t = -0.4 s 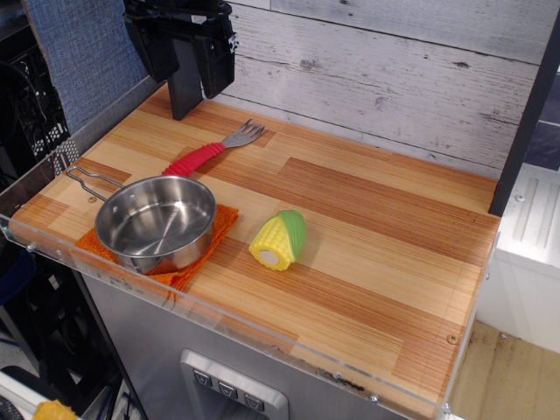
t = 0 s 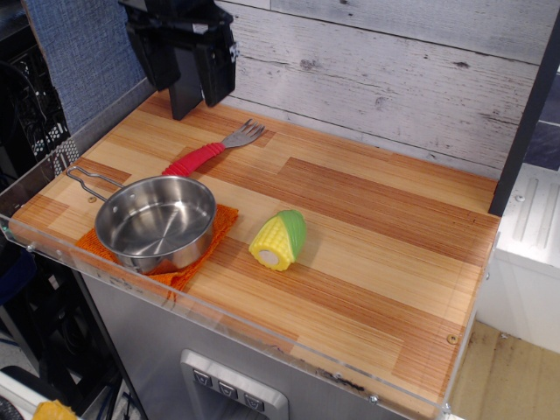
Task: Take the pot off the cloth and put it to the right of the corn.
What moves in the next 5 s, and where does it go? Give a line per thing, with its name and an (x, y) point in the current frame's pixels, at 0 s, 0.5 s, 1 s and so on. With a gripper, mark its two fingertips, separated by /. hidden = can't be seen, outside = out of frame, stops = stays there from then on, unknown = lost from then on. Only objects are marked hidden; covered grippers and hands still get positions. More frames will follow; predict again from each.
small steel pot with wire handle: (154, 222) (154, 222) (154, 222) (155, 225) (147, 220) (136, 147) (277, 143) (361, 179) (366, 189) (360, 219) (359, 229)
black robot gripper: (163, 87)/(213, 104) (165, 155)/(211, 178) (166, 222)/(208, 251) (181, 256)/(205, 275) (181, 250)/(195, 261) (178, 165)/(192, 175) (314, 165)/(326, 174) (395, 211)/(405, 221) (394, 228)/(405, 240) (377, 233)/(408, 259) (325, 161)/(382, 189)

